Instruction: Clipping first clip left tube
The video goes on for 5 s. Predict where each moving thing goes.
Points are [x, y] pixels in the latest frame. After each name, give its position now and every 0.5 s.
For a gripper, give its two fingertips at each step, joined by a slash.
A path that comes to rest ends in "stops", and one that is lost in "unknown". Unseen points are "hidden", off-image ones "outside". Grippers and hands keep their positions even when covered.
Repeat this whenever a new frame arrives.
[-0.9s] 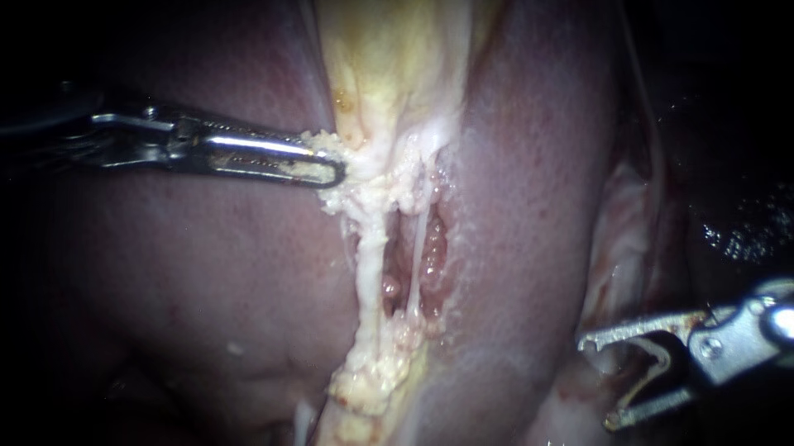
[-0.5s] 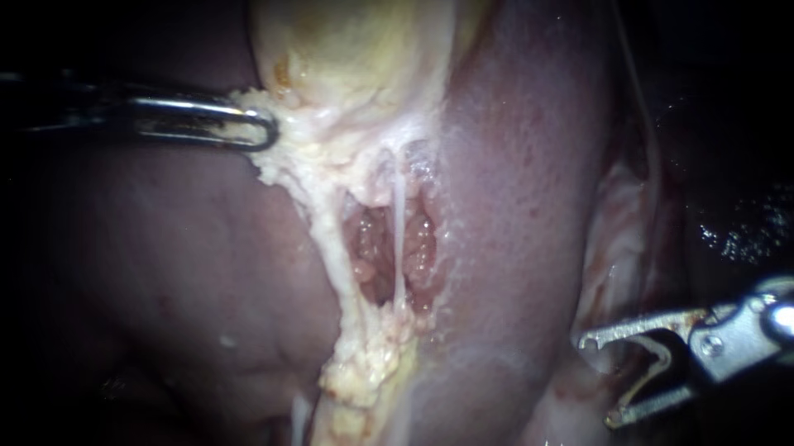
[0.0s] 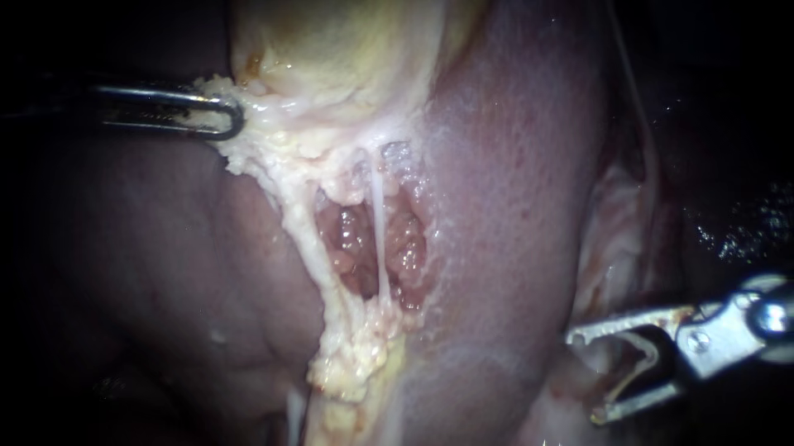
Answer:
white surgical clip: [627, 364] [481, 306] [418, 296] [386, 307] [365, 318] [347, 329] [330, 340] [336, 367] [333, 375] [327, 371] [322, 371]
thick white duct: [315, 251] [318, 254] [318, 255] [318, 256] [316, 257] [310, 260] [303, 263] [305, 278] stops
left gripper: [243, 116]/[239, 123] [247, 121]/[243, 128] [248, 125]/[244, 131] [251, 126]/[247, 133] [252, 126]/[248, 133] [256, 125]/[252, 132] [261, 124]/[257, 130] [264, 132]/[260, 138] stops
right gripper: [567, 336]/[594, 418] [434, 270]/[432, 349] [383, 264]/[370, 333] [356, 279]/[340, 346] [343, 288]/[320, 358] [311, 301]/[301, 370] [275, 314]/[282, 382] [279, 347]/[293, 413] [273, 356]/[289, 422] [266, 352]/[283, 417] [264, 361]/[276, 405]

